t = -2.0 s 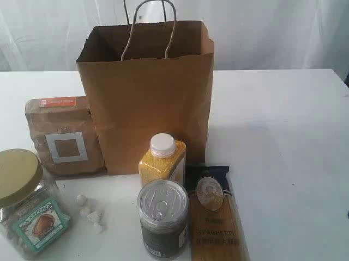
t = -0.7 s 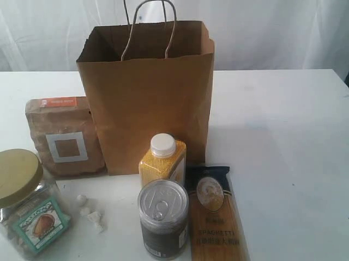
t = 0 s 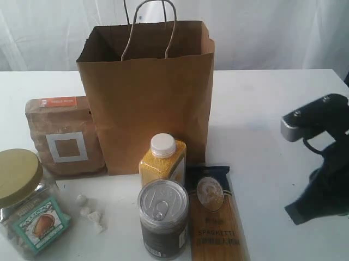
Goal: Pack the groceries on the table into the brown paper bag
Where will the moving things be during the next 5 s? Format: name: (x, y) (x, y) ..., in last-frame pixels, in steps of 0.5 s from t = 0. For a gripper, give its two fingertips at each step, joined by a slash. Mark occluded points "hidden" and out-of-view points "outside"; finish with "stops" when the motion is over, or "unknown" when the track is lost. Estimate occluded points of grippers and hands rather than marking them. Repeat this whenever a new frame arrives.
dark can with silver pull-tab lid: (164, 219) (164, 219) (164, 219) (164, 219) (164, 219) (164, 219) (161, 219) (151, 219) (144, 216) stops
robot's right gripper: (308, 204)/(308, 204) (227, 234)/(227, 233) (166, 212)/(187, 173) (159, 218)/(202, 181) (151, 210)/(195, 176) (196, 257)/(233, 211) (158, 260)/(190, 215) (137, 240)/(173, 204) (136, 228)/(172, 193) (132, 239)/(183, 191) (119, 239)/(176, 194)

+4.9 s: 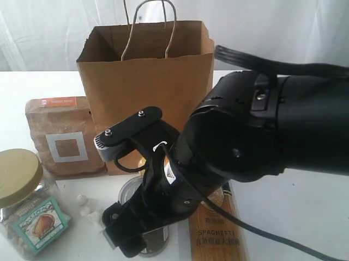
dark can with silver pull-tab lid: (144, 216) (146, 216) (150, 213) (148, 212) (140, 215) (130, 219) (113, 205) (120, 68) hidden hidden hidden
robot's right gripper: (120, 239)/(176, 194) (102, 224)/(158, 178) (105, 218)/(158, 174) (115, 215)/(171, 172) (106, 226)/(163, 187) (119, 230)/(160, 203) (82, 253)/(137, 214) outside outside outside outside

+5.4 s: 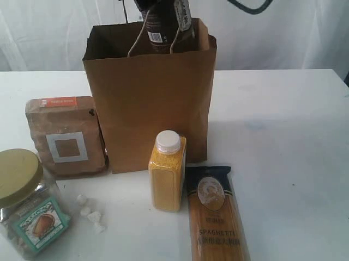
dark can with silver pull-tab lid: (166, 20) (166, 17) (178, 32) (186, 47) hidden hidden hidden hidden hidden hidden hidden
brown paper bag with handles: (151, 95) (150, 95) (151, 95) (152, 95) (153, 95) (155, 95) (160, 93) (162, 92) stops
robot's right gripper: (139, 3)/outside (149, 9)/outside (157, 16)/(199, 6) (160, 39)/(199, 27) (167, 49)/(205, 36) (167, 52)/(207, 38) (167, 58)/(209, 44) (169, 1)/outside outside (343, 108)/(343, 108) outside

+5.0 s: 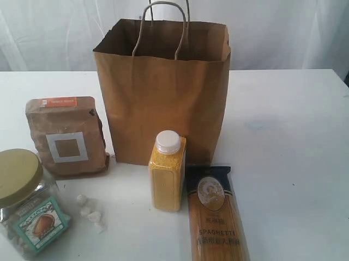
clear nut jar with gold lid: (31, 203) (31, 203) (31, 203) (31, 203) (31, 203) (31, 203) (31, 203) (31, 203) (31, 203) (51, 217) (73, 231)
small white candy: (98, 227) (98, 227) (98, 227) (98, 227) (98, 227) (98, 227) (98, 227) (98, 227) (98, 227) (108, 225) (119, 222)
robot's left gripper: outside outside outside outside outside outside outside outside outside outside (27, 198)/(29, 198)

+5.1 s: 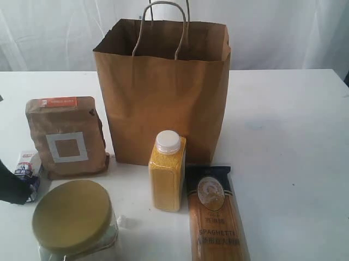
clear nut jar with gold lid: (77, 234) (77, 234) (77, 234) (77, 234) (77, 234) (78, 231) (82, 224) (84, 220) (83, 219) (79, 209) (75, 211)
small white candy: (121, 221) (121, 221) (121, 221) (121, 221) (121, 221) (122, 221) (126, 217) stops
robot's left gripper: (27, 194)/(29, 195) (34, 243)/(34, 246) outside (32, 221)/outside (33, 223)/outside (51, 217)/outside (62, 208)/(83, 256) (62, 208)/(82, 251) (62, 208)/(82, 251) (55, 183)/(79, 222) (55, 185)/(78, 226)

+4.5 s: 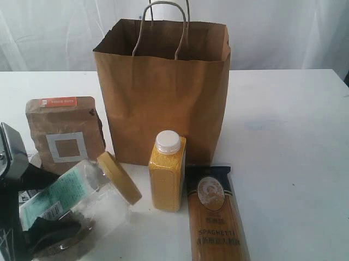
clear nut jar with gold lid: (79, 209) (75, 211) (68, 188) (16, 5) hidden (165, 1) (155, 2) (161, 15) (166, 25) stops
robot's left gripper: (55, 183)/(79, 222) (55, 185)/(78, 226) (46, 146)/(67, 202) outside outside outside outside outside/(171, 10) outside/(158, 39) outside/(159, 38) outside/(160, 38)

